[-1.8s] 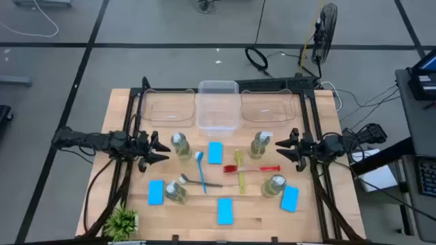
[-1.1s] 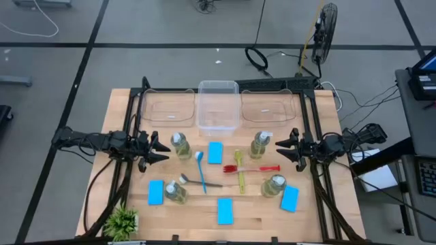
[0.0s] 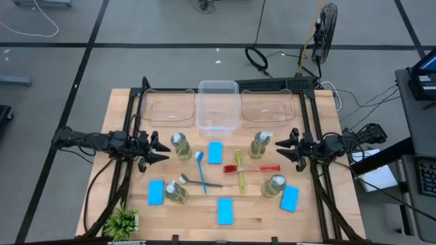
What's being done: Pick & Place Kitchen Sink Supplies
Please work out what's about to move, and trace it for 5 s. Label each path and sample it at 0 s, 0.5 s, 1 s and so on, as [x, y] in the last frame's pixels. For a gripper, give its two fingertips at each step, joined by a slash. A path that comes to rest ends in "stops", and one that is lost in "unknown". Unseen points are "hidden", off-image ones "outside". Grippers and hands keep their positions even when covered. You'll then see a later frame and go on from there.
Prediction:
robot's right gripper: [274, 153]/[273, 147] [274, 152]/[273, 147] [274, 152]/[273, 147] [278, 150]/[276, 145] [278, 147]/[277, 141] [274, 147]/[274, 139] [272, 145]/[275, 133] [268, 144]/[271, 132] [266, 147]/[269, 135] stops

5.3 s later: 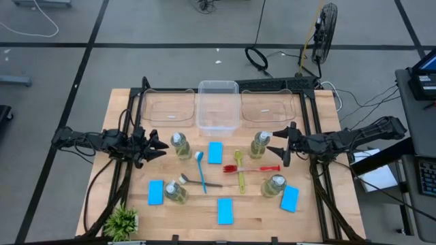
clear soap pump bottle: [259, 146] [259, 146] [259, 146] [259, 144] [259, 143] [258, 141] [256, 140] [255, 139] [255, 139] [253, 140] [248, 143]
robot's left gripper: [169, 148]/[166, 154] [169, 148]/[166, 154] [169, 148]/[166, 154] [169, 148]/[166, 154] [169, 148]/[166, 154] [169, 148]/[166, 154] [168, 146]/[164, 152] [154, 136]/[149, 143] [150, 132]/[145, 139] [171, 122]/[169, 130] [205, 120]/[206, 129]
robot's right gripper: [266, 146]/[270, 134] [266, 142]/[269, 129] [259, 139]/[263, 127] [257, 136]/[261, 126] [258, 132]/[260, 128] [258, 130]/[260, 126] [260, 124]/[261, 120] [259, 123]/[261, 119] [259, 123]/[261, 119] [259, 122]/[260, 118] [253, 127]/[254, 123]

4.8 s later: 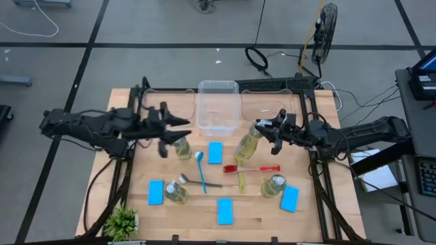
clear soap pump bottle: [249, 142] [246, 144] [247, 145] [247, 145] [246, 145] [243, 144] [241, 143] [241, 141] [236, 115] [222, 88] [218, 84]
robot's left gripper: [192, 122]/[193, 131] [221, 121]/[222, 129] [237, 128]/[238, 142] [244, 128]/[246, 143] [248, 129]/[249, 144] [248, 133]/[250, 147] [247, 137]/[248, 144] [248, 133]/[249, 140] [239, 108]/[243, 115] [223, 75]/[230, 80] [216, 75]/[224, 78]
robot's right gripper: [255, 125]/[256, 121] [254, 127]/[254, 122] [255, 128]/[255, 123] [255, 128]/[255, 123] [253, 128]/[253, 123] [245, 130]/[245, 125] [243, 130]/[243, 126] [245, 130]/[245, 124] [255, 128]/[255, 121] stops

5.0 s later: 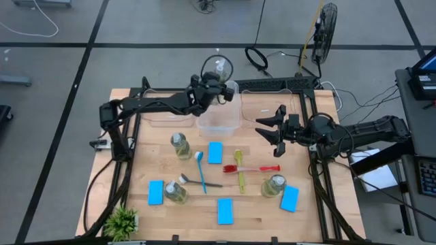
clear soap pump bottle: [218, 84] [217, 87] [212, 91] [211, 92] [211, 94] [211, 95] [210, 96] stops
robot's left gripper: [216, 75]/[224, 78] [214, 78]/[222, 80] [209, 81]/[217, 82] [208, 81]/[219, 83] [208, 82]/[218, 85] [208, 85]/[219, 88] [207, 87]/[217, 90] [207, 88]/[217, 91] [207, 87]/[220, 91] [205, 83]/[218, 89] [202, 79]/[215, 85]

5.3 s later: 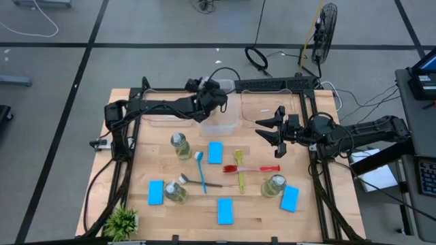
robot's left gripper: [202, 77]/[216, 83] [200, 69]/[214, 75] [194, 68]/[212, 75] [191, 101]/[208, 114] [185, 134]/[196, 149] [168, 140]/[180, 152] [160, 142]/[172, 153] [162, 141]/[174, 150] [166, 132]/[180, 142] [171, 129]/[184, 139] [171, 127]/[184, 137]

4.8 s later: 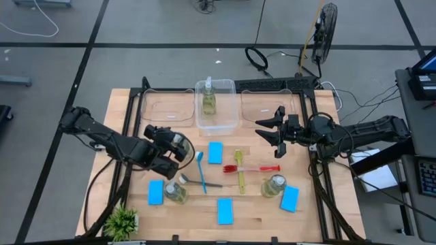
clear soap pump bottle: [181, 146] [181, 146] [181, 145] [178, 139] [185, 124] [206, 118] [223, 120] [231, 124] [233, 128] [234, 131] [234, 131]
robot's left gripper: [171, 127]/[184, 137] [173, 128]/[184, 135] [178, 130]/[183, 133] [174, 121]/[179, 124] [180, 101]/[184, 105] [195, 95]/[199, 99] [217, 97]/[220, 101] [228, 101]/[231, 106] [232, 106]/[235, 111] [235, 108]/[238, 113] [235, 109]/[238, 114]
robot's right gripper: [255, 130]/[255, 123] [255, 130]/[255, 123] [255, 130]/[255, 123] [255, 130]/[255, 123] [251, 137]/[251, 129] [244, 139]/[244, 123] [232, 133]/[234, 114] [227, 133]/[230, 114] [225, 133]/[227, 114] [225, 133]/[227, 117] [226, 131]/[227, 121]

